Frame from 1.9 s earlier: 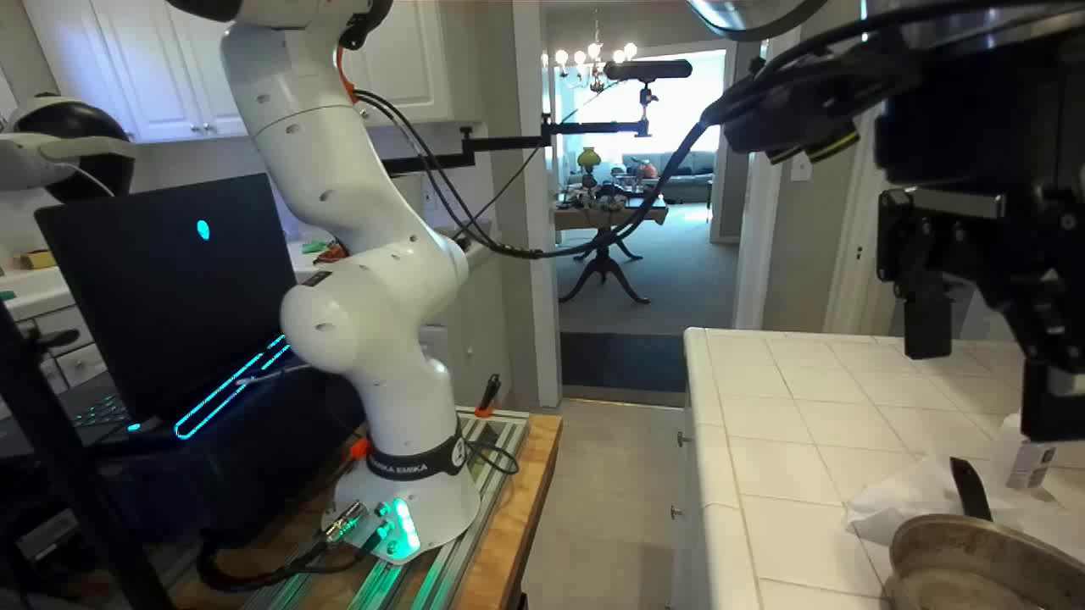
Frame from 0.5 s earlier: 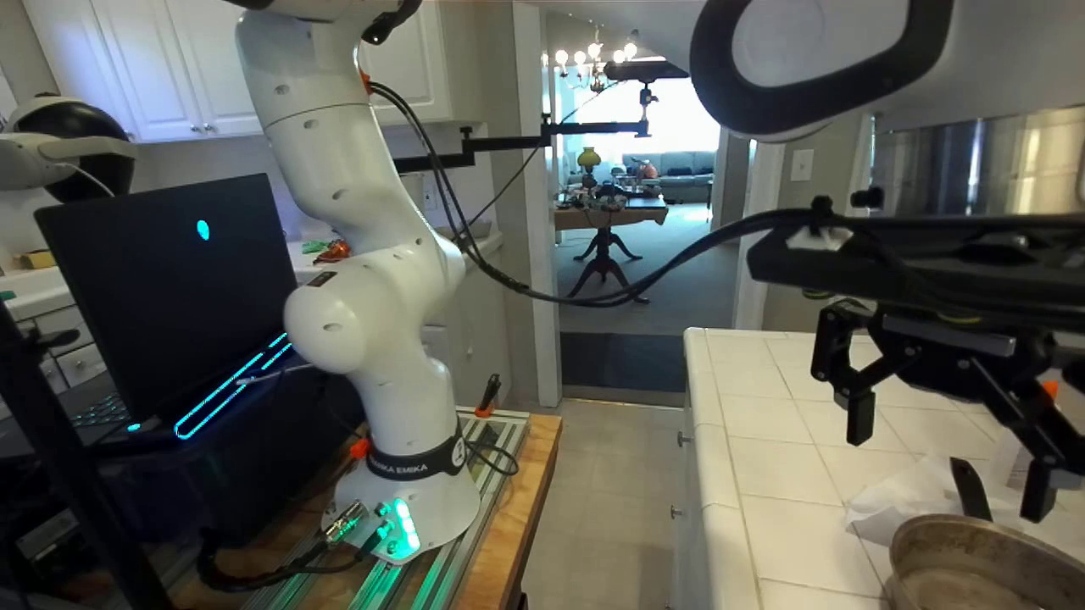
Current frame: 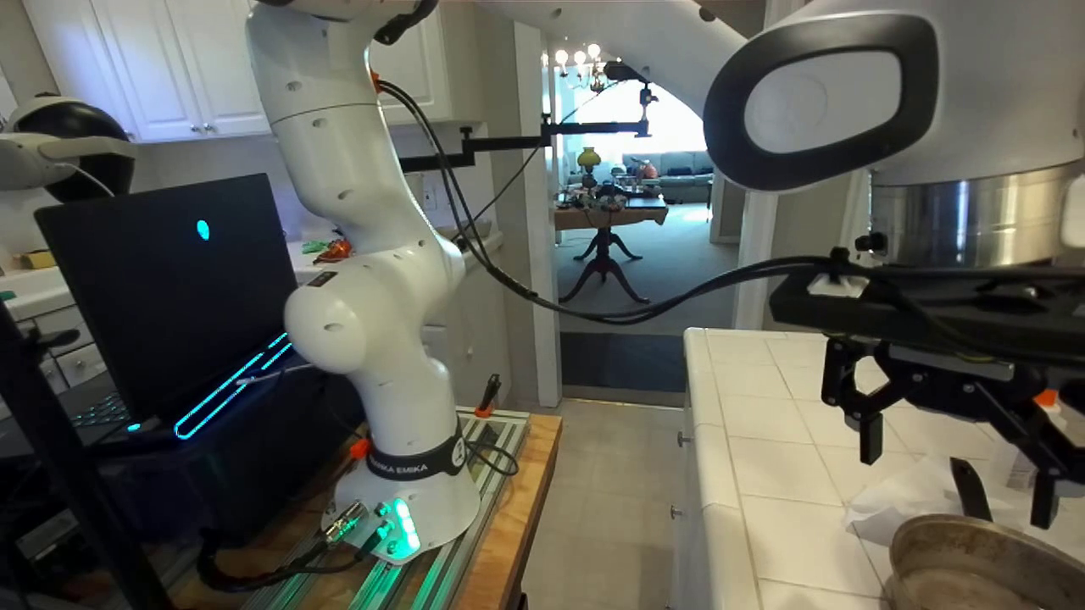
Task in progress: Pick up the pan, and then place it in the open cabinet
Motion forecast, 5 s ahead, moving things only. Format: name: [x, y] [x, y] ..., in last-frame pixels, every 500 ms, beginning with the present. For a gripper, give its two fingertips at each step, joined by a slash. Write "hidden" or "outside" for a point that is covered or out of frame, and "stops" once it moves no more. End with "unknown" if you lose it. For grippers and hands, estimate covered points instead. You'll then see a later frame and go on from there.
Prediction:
gripper: [1036, 519]/[877, 463] [1039, 518]/[879, 462] [1025, 489]/[877, 449] [950, 515]/[833, 467] [959, 550]/[840, 502] [938, 565]/[856, 531] [904, 557]/[887, 551] [907, 557]/[898, 553] [913, 547]/[904, 544] [904, 518]/[895, 515] [891, 530]/[883, 527]

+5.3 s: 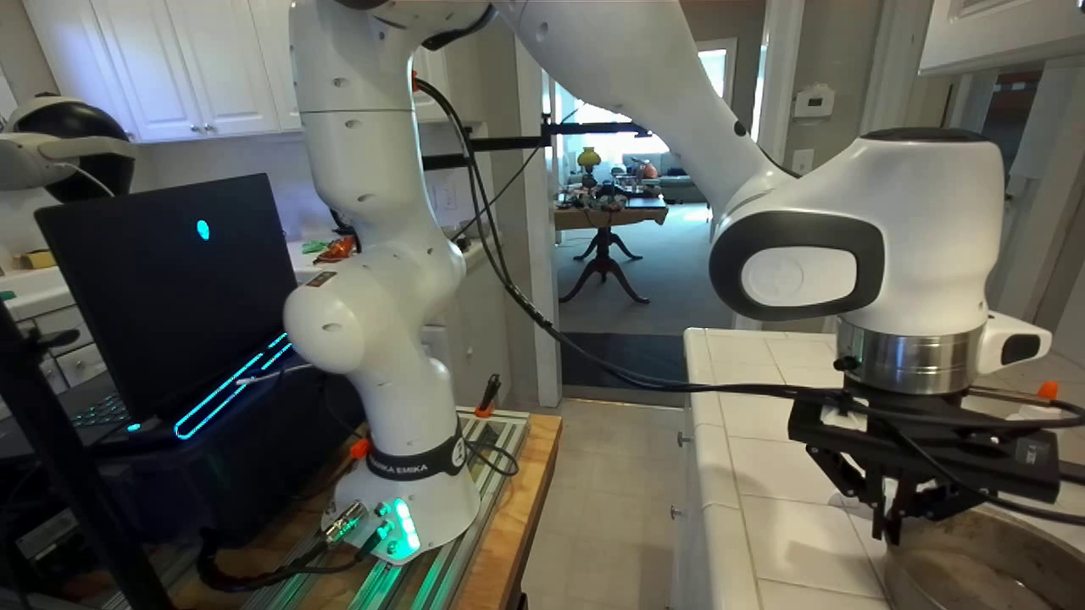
round metal pan: [997, 581] [995, 579] [995, 579] [998, 579] [1005, 576] [1011, 556] [1013, 499] [1015, 419] [1012, 335] [1009, 309] [1017, 299]
gripper: [889, 536]/[881, 534] [904, 561]/[851, 542] [923, 576]/[849, 548] [895, 573]/[884, 568] [895, 567]/[888, 564] [901, 528]/[893, 526] [895, 481]/[888, 480] [897, 416]/[890, 416] [894, 336]/[886, 337] stops

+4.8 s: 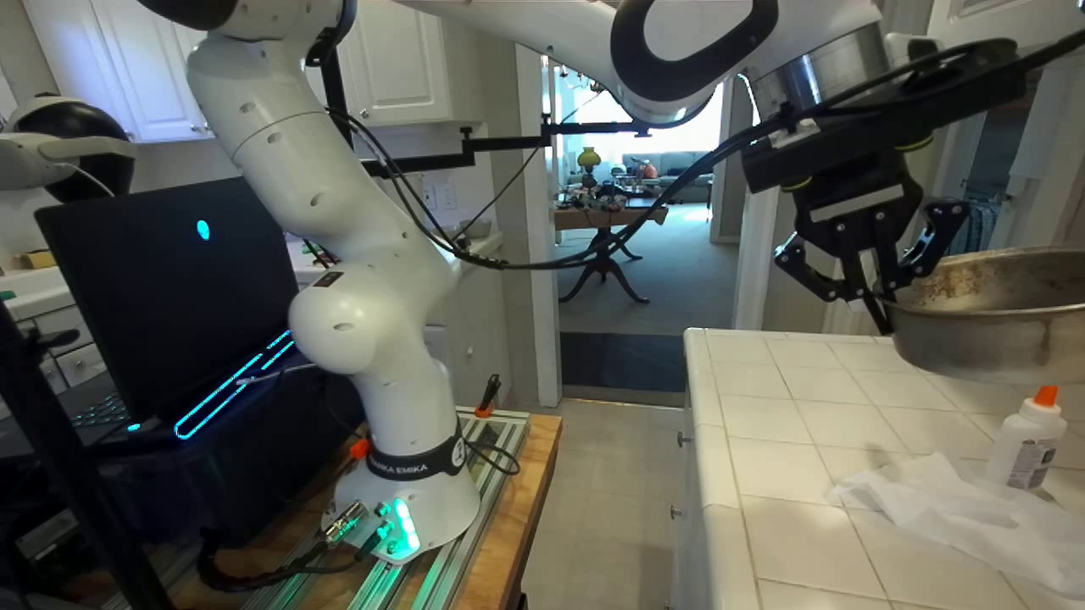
round metal pan: [1007, 313] [1032, 279] [1065, 196] [1081, 121] [1083, 56] hidden hidden hidden hidden hidden hidden
gripper: [895, 330]/[887, 331] [923, 305]/[915, 307] [984, 234]/[975, 237] [1023, 155]/[1013, 160] [1040, 88]/[1029, 93] [1065, 20]/[1053, 27] outside outside outside outside outside

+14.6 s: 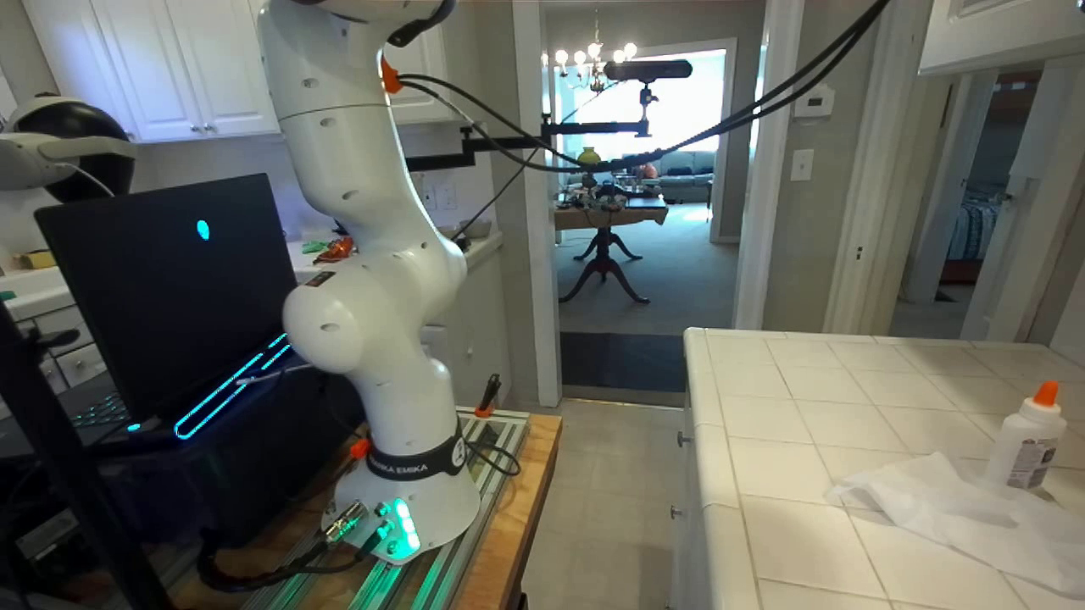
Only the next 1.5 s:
gripper: outside outside outside/[989, 122] [944, 277]/[870, 235]

